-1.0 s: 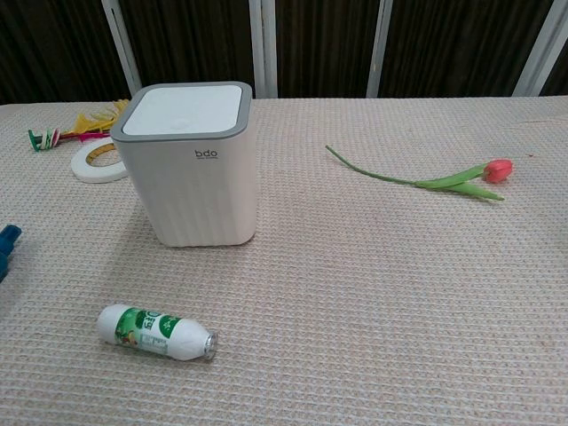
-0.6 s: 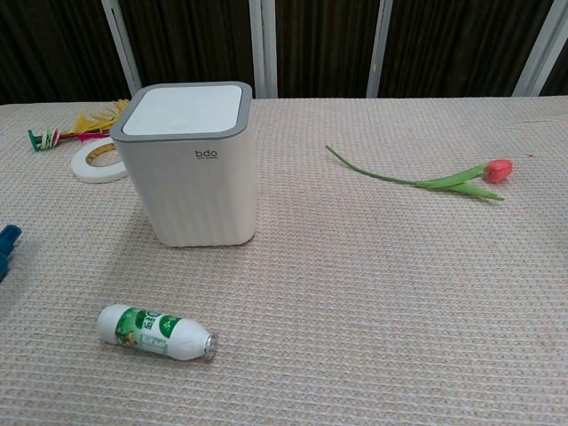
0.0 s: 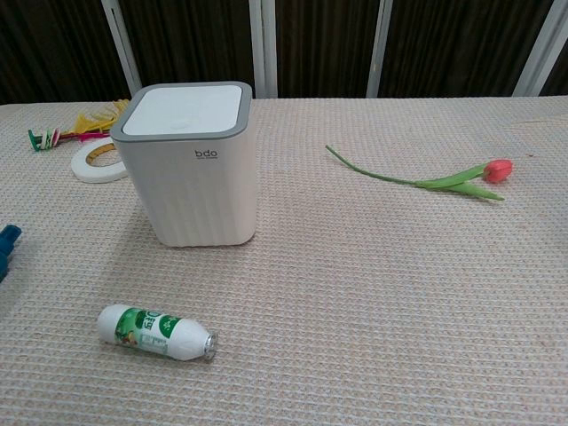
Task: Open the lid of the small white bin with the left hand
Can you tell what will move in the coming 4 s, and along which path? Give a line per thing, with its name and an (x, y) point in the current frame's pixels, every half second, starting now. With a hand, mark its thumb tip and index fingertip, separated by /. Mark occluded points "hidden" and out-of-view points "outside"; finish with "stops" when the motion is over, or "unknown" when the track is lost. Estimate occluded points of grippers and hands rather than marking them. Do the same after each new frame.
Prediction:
white hinged bin lid: (184, 110) (184, 110) (184, 110) (184, 110) (184, 110) (187, 110) (187, 111) (186, 81) (187, 60)
left robot hand: outside outside (0, 99)/(66, 68) (58, 115)/(128, 98) (105, 130)/(167, 115) (135, 137)/(191, 121) (136, 139)/(190, 121) (64, 113)/(108, 84) outside

